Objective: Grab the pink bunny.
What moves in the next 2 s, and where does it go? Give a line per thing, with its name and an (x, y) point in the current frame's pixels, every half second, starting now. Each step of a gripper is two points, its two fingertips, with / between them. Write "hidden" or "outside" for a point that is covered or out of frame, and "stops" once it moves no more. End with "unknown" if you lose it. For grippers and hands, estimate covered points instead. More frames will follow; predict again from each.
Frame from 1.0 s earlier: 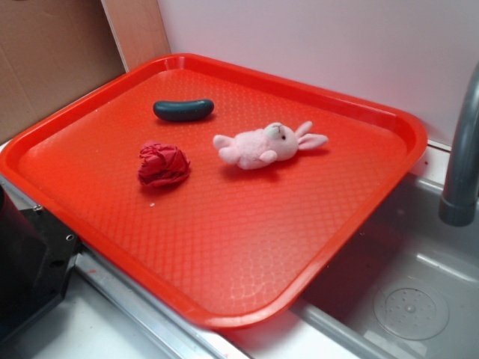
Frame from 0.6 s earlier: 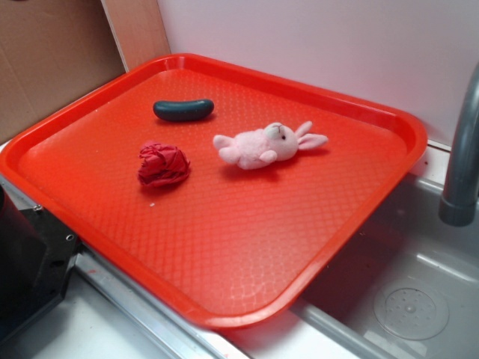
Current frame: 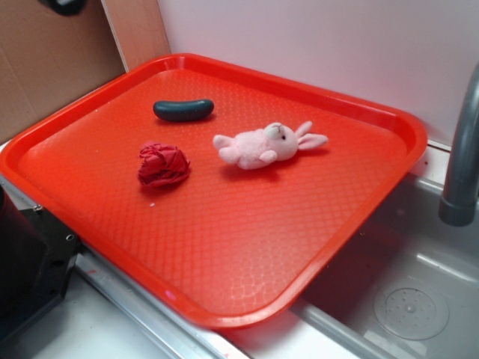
pink plush bunny: (265, 147) (265, 147) (265, 147) (261, 142) (240, 112)
robot's right gripper: (59, 7)/(88, 22) (146, 41)/(176, 60) (234, 108)/(259, 134) (271, 151)/(288, 176) (259, 144)/(271, 163)

